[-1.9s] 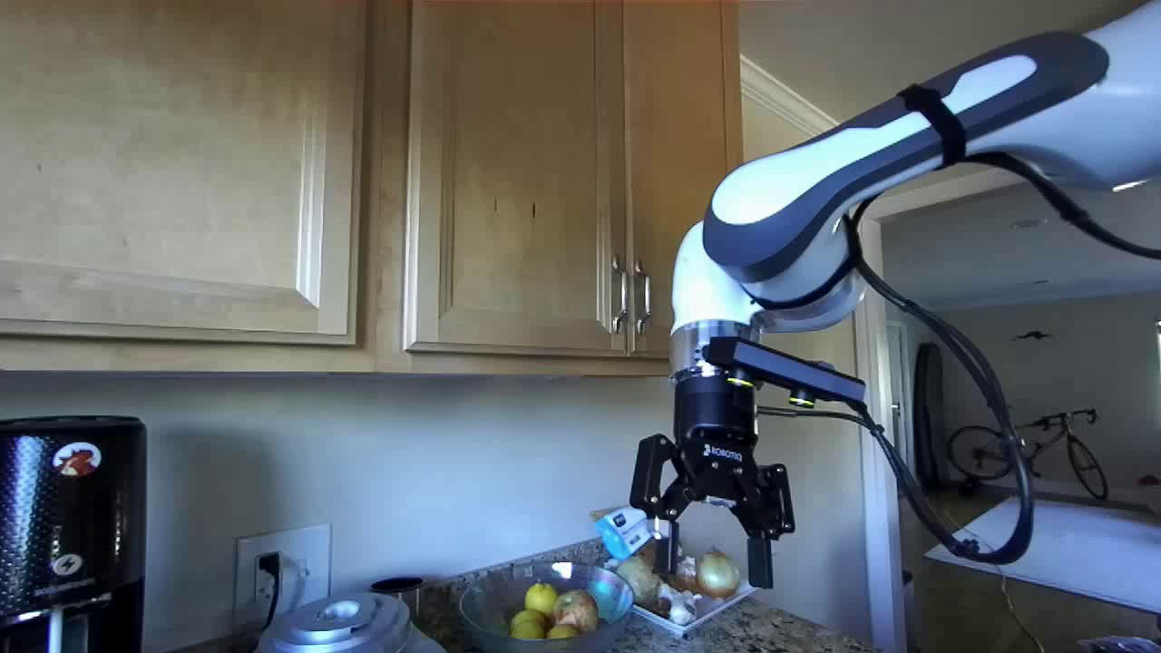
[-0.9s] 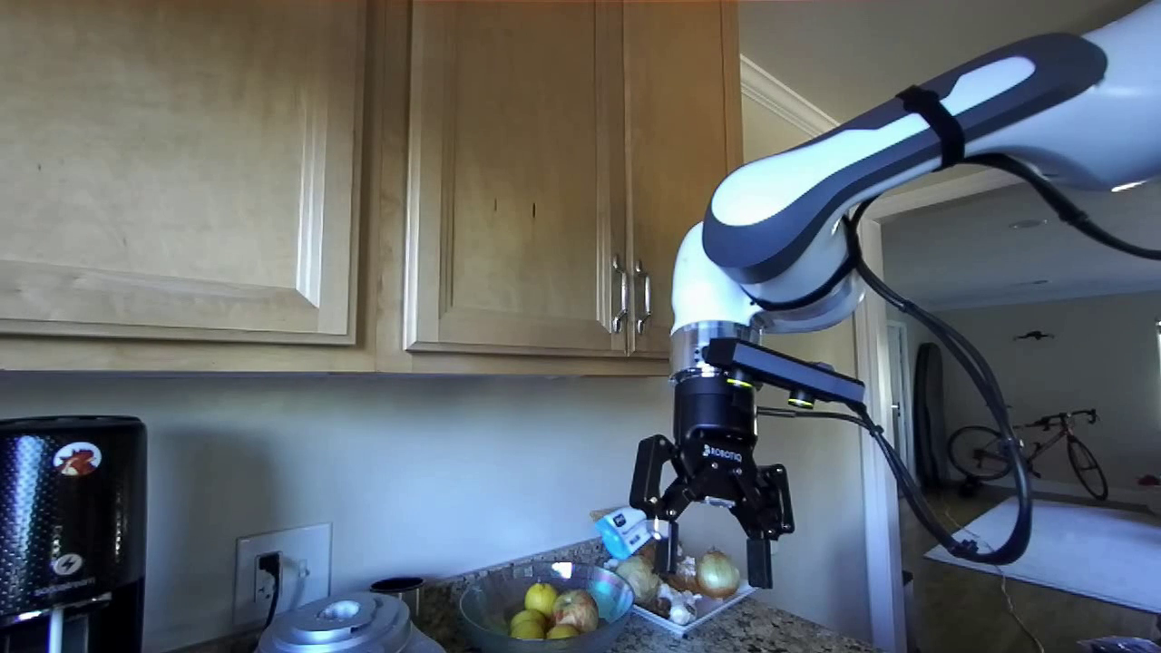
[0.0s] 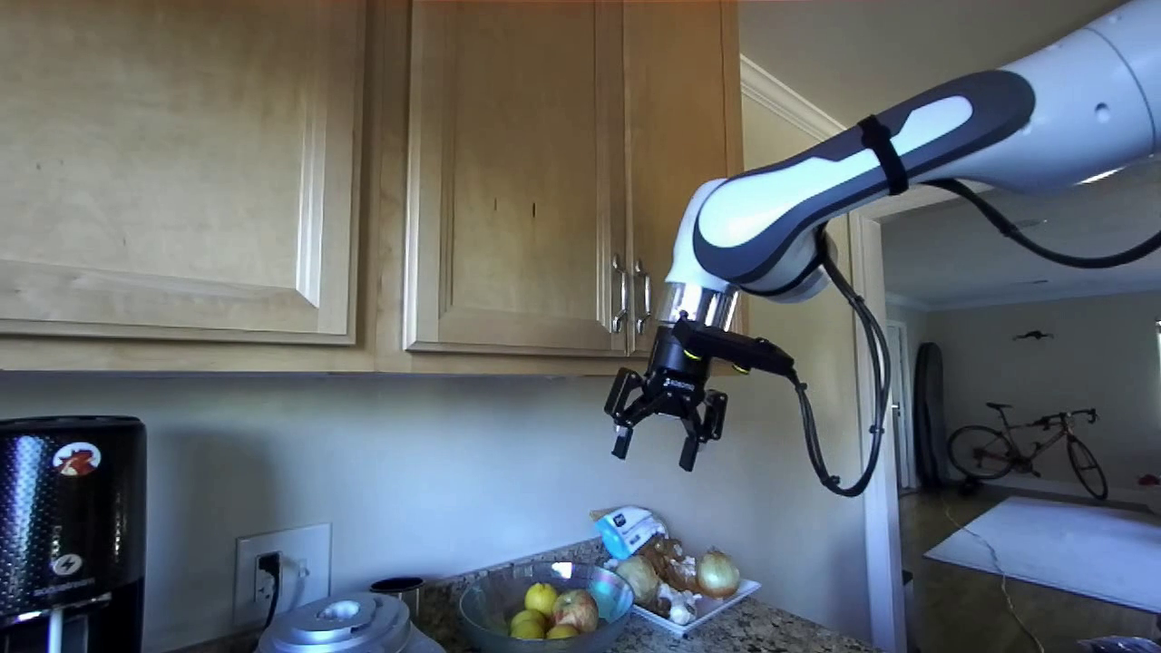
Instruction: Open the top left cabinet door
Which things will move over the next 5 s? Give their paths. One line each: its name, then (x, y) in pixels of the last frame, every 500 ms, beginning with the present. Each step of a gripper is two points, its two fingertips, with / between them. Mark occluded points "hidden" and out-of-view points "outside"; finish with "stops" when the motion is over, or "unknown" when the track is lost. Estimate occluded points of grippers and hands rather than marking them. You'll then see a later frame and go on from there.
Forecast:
wooden cabinet door: (519, 176) (519, 176) (519, 176) (519, 176) (519, 176) (519, 176) (519, 176) (520, 176) (527, 176) (543, 174) (554, 173)
gripper: (684, 470)/(624, 460) (657, 413)/(603, 403) (668, 399)/(614, 389) (664, 378)/(613, 367) (651, 324)/(608, 314) (631, 301)/(595, 292) (626, 300)/(607, 296) (623, 300)/(615, 299) (639, 295)/(633, 295) (673, 279)/(670, 278) (699, 258)/(699, 252)

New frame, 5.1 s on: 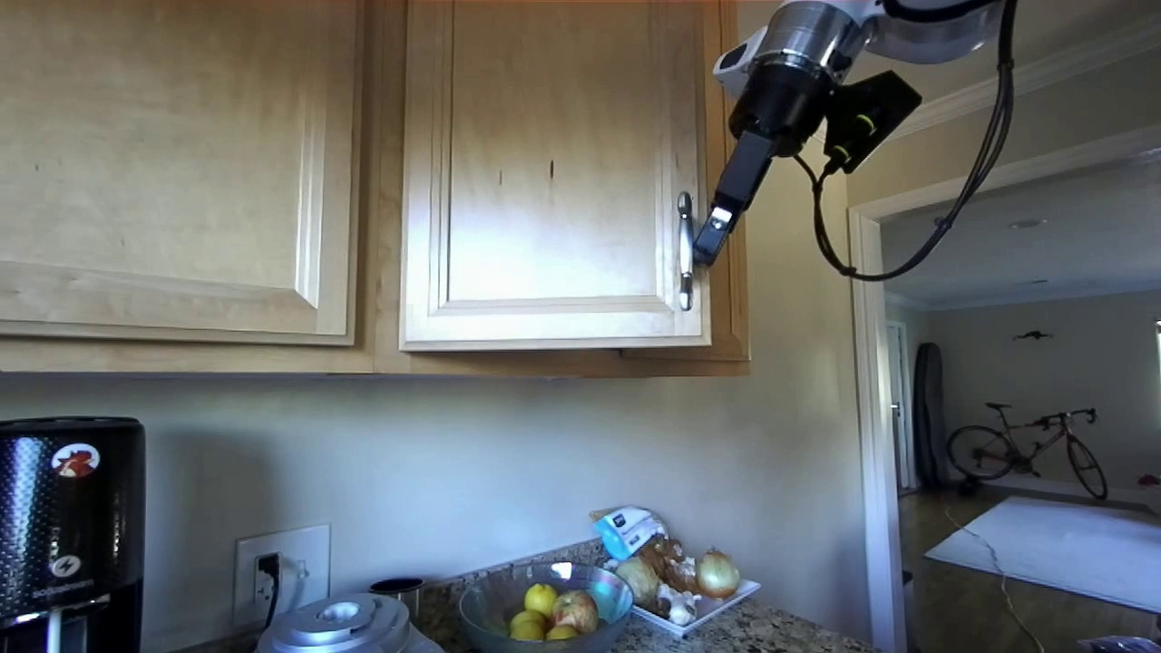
wooden cabinet door: (555, 172) (553, 172) (541, 174) (538, 174) (536, 175) (532, 176) (529, 176) (524, 176) stops
gripper: (701, 263)/(702, 255) (732, 352)/(734, 339) (755, 386)/(743, 379) (755, 371)/(723, 365) (741, 328)/(704, 320) (774, 320)/(732, 317) (705, 352)/(662, 340) (678, 354)/(640, 334) (663, 361)/(630, 334) (644, 355)/(615, 319) (605, 340)/(576, 300)

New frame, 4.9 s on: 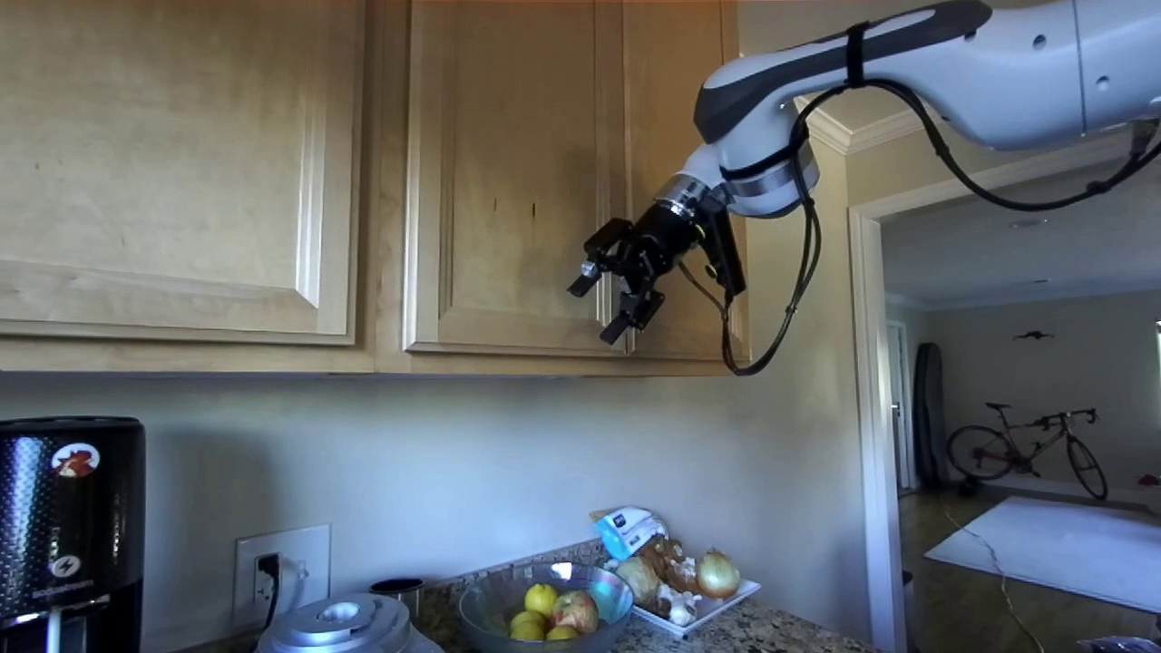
wooden cabinet door: (519, 176) (519, 176) (519, 176) (519, 176) (519, 176) (519, 176) (519, 176) (522, 176) (534, 174) (549, 171) (552, 170)
gripper: (606, 342)/(577, 300) (619, 307)/(583, 281) (642, 301)/(598, 287) (655, 292)/(609, 280) (656, 296)/(612, 285) (628, 303)/(605, 296) (624, 304)/(612, 301) (630, 302)/(622, 300) (666, 289)/(660, 289) (691, 253)/(687, 251) (716, 304)/(715, 297)

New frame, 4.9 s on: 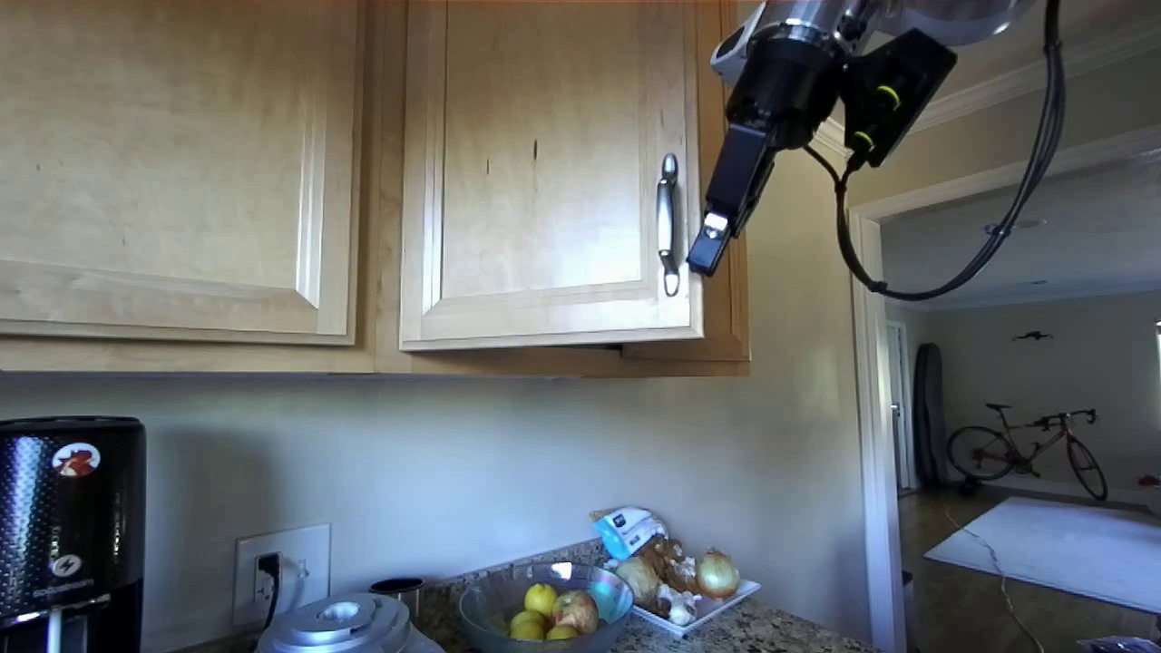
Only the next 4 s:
wooden cabinet door: (551, 170) (553, 170) (553, 170) (553, 170) (553, 170) (552, 170) (533, 169) (498, 165) (481, 164)
gripper: (697, 271)/(695, 266) (772, 372)/(764, 362) (796, 395)/(767, 386) (718, 383)/(685, 374) (668, 372)/(635, 361) (635, 355)/(604, 337) (599, 341)/(572, 314) (556, 324)/(535, 289) (552, 327)/(520, 300)

